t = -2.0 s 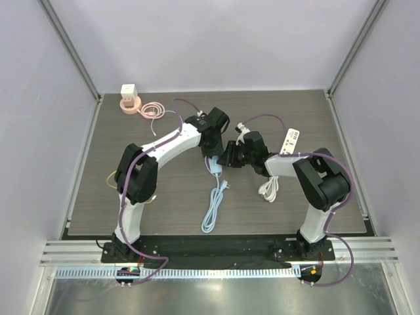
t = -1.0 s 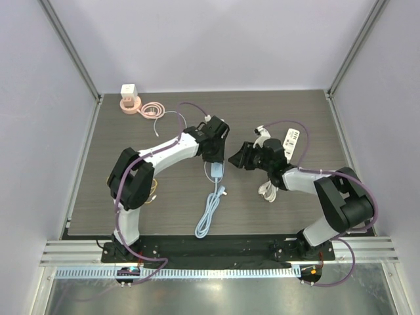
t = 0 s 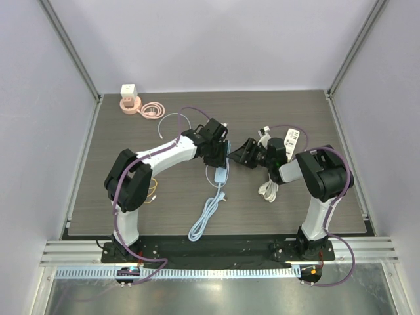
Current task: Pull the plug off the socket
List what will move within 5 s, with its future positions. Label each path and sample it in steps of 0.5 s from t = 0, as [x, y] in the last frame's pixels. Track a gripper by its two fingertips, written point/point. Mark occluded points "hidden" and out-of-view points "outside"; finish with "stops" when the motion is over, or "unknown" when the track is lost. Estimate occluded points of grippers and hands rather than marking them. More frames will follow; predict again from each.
light blue power strip: [223, 163] [226, 163] [226, 163] [228, 164] [230, 165] stops
robot's left gripper: [220, 167]/[226, 167] [222, 167]/[229, 167] [224, 167]/[230, 167] [225, 165]/[231, 166] [216, 149]/[223, 149] [165, 157]/[173, 156] [148, 208]/[155, 205] [151, 202]/[160, 198] [155, 180]/[174, 173] [188, 151]/[207, 144] [217, 146]/[233, 143]

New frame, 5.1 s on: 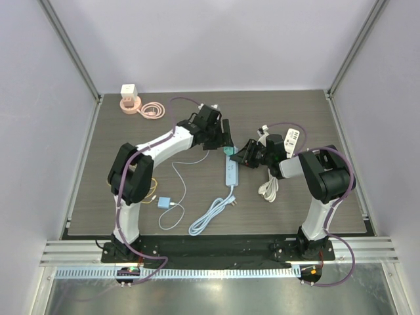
teal plug: [228, 150] [229, 150] [229, 150] [229, 150] [227, 150] [225, 150] [225, 148] [228, 144] hidden [149, 204] [151, 212]
robot's left gripper: [218, 148]/[233, 145] [226, 150]/[231, 148] [227, 149]/[232, 148] [227, 148]/[232, 147] [225, 150]/[230, 148] [223, 150]/[228, 149] [224, 148]/[229, 147] [215, 149]/[220, 148] [155, 177]/[162, 176] [145, 203]/[151, 201] [142, 203]/[155, 197]

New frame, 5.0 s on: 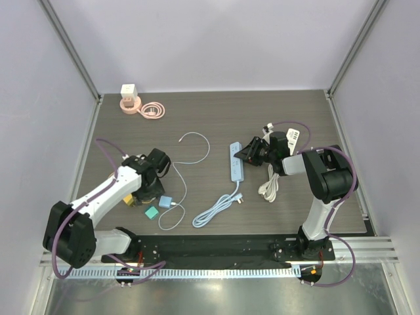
light blue power strip: [237, 162] [239, 161] [257, 149] [266, 138] stops
robot's left gripper: [142, 203]/[155, 197] [150, 187]/[168, 179] [171, 176]/[186, 171] [174, 178]/[190, 173] [164, 173]/[182, 168] [158, 151]/[174, 142] [150, 134]/[162, 124] [146, 121]/[154, 111] [139, 121]/[143, 114] [138, 121]/[142, 112] [144, 114]/[144, 113]
robot's right gripper: [237, 156]/[240, 158] [238, 155]/[241, 157] [259, 141]/[262, 144] [266, 127]/[279, 135] [266, 133]/[285, 140] [220, 162]/[237, 163] [215, 163]/[231, 164] stops

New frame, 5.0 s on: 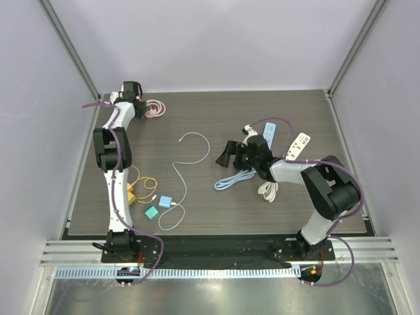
round pink socket: [133, 104] [142, 117] [156, 138] [157, 153] [157, 153] [157, 153] [156, 153] [156, 144] [154, 128] [182, 115] [208, 119]
small pink plug: hidden hidden hidden [154, 151] [154, 151] [153, 151] [153, 150] [152, 141] [151, 124] [179, 111] [206, 116]
white cube adapter: [129, 92] [141, 104] [158, 125] [159, 139] [159, 139] [158, 139] [157, 138] [157, 130] [156, 114] [185, 102] [212, 106]
robot's left gripper: [144, 114]/[144, 113] [153, 124]/[153, 124] [164, 157]/[165, 156] [151, 141]/[168, 132] [144, 144]/[161, 142] [113, 137]/[130, 129] [114, 136]/[130, 128] [117, 136]/[133, 128] [117, 136]/[132, 127] [121, 136]/[135, 127] [140, 135]/[153, 129]
robot's right gripper: [217, 161]/[233, 163] [217, 161]/[233, 163] [219, 162]/[235, 163] [218, 162]/[235, 163] [206, 155]/[224, 153] [158, 158]/[174, 148] [164, 171]/[174, 162] [160, 163]/[164, 159] [158, 141]/[161, 140] [189, 116]/[189, 116] [219, 133]/[219, 133]

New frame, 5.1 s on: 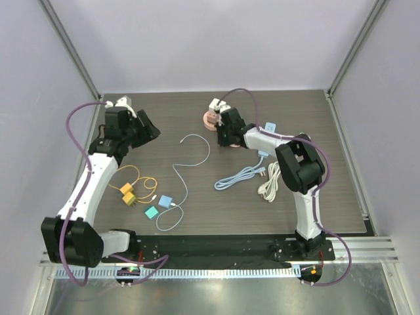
round pink socket: [214, 120] [214, 120] [214, 122] [216, 127] [217, 138] [217, 146] stops
small pink plug: [211, 117] [212, 118] [212, 119] [214, 125] [213, 135] [213, 143] hidden hidden hidden hidden hidden
white cube adapter: [217, 107] [217, 108] [218, 109] [221, 114] [221, 125] [222, 133] stops
robot's left gripper: [147, 137]/[159, 131] [171, 134]/[183, 130] [171, 137]/[183, 132] [171, 135]/[183, 131] [193, 140]/[205, 139] [205, 143]/[217, 145] [205, 143]/[218, 145] [205, 146]/[217, 149] [210, 141]/[219, 143] stops
robot's right gripper: [219, 143]/[219, 143] [212, 144]/[222, 141] [217, 137]/[229, 132] [219, 146]/[224, 145] [218, 166]/[229, 162] [234, 157]/[248, 157] [232, 155]/[243, 156] stops

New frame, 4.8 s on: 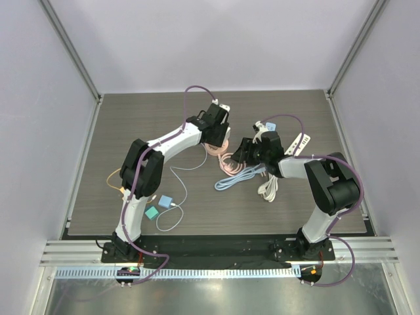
small pink plug: hidden hidden hidden hidden hidden hidden hidden hidden [154, 166] [159, 174] [167, 180]
white cube adapter: [222, 133] [222, 133] [222, 133] hidden hidden hidden hidden [213, 132] stops
robot's left gripper: [212, 141]/[220, 144] [211, 143]/[220, 146] [211, 143]/[220, 146] [215, 148]/[224, 151] [215, 150]/[224, 153] [211, 149]/[219, 150] [211, 139]/[220, 140] [190, 145]/[200, 145] [150, 170]/[159, 166] [155, 175]/[163, 170] [141, 168]/[159, 156]
robot's right gripper: [232, 157]/[241, 157] [232, 157]/[241, 157] [231, 155]/[241, 156] [227, 149]/[236, 150] [224, 153]/[233, 153] [220, 151]/[230, 150] [217, 147]/[227, 146] stops

